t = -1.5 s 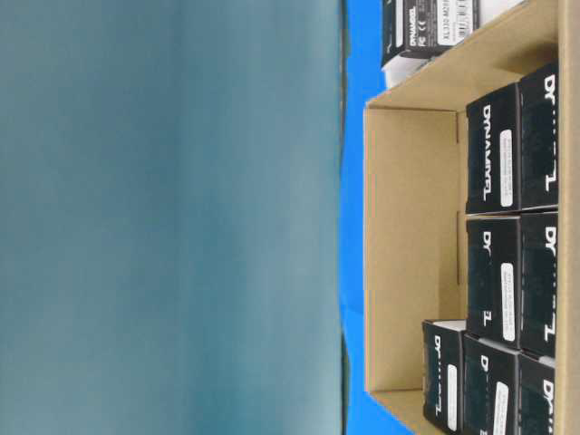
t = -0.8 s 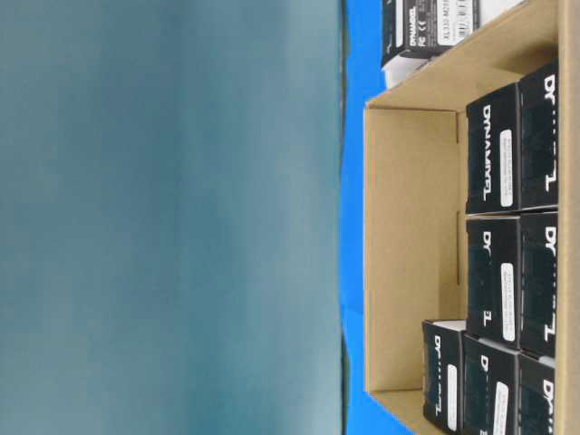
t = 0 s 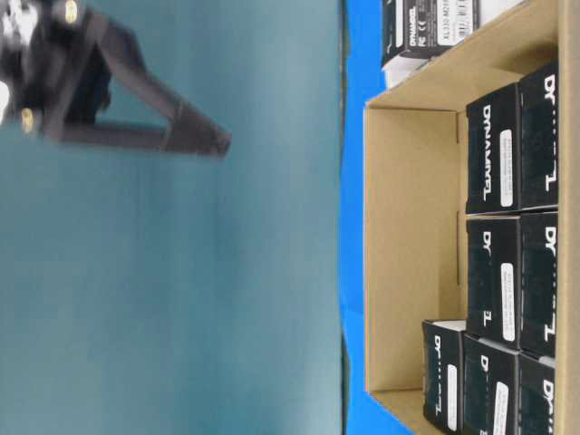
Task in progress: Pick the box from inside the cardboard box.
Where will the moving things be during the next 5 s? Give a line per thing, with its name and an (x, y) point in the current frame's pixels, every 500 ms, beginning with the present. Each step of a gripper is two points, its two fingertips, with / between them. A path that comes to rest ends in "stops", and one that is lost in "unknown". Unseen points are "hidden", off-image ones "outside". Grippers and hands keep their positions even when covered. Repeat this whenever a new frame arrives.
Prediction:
black and white Dynamixel box: (456, 374) (456, 374) (456, 374) (456, 374) (456, 374) (456, 374) (454, 374) (448, 372) (444, 369) (440, 367) (368, 349)
black robot gripper: (228, 145)/(220, 139) (267, 220)/(256, 214) (305, 294)/(292, 288) (355, 343)/(338, 335) (437, 369)/(413, 358) (463, 377)/(437, 364) (465, 382)/(439, 369) (462, 382)/(437, 369) (466, 380)/(442, 368) (469, 378)/(447, 367) (387, 359)/(370, 349)

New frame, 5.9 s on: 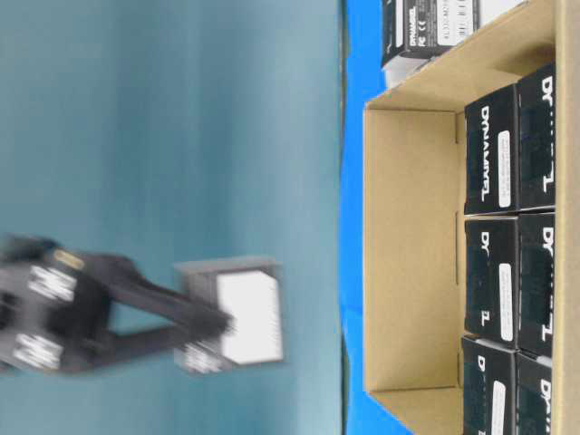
black and white Dynamixel box: (230, 314) (264, 202) (298, 91) (346, 0) (440, 0) (461, 3) (466, 3) stops
black robot gripper: (229, 324)/(222, 315) (263, 209)/(254, 203) (297, 94)/(286, 91) (343, 0)/(330, 0) (433, 0)/(412, 0) (449, 0)/(430, 0) (458, 0)/(433, 3) (432, 6)/(410, 9) (336, 21)/(320, 21) (223, 16)/(212, 17) (167, 3)/(160, 3)

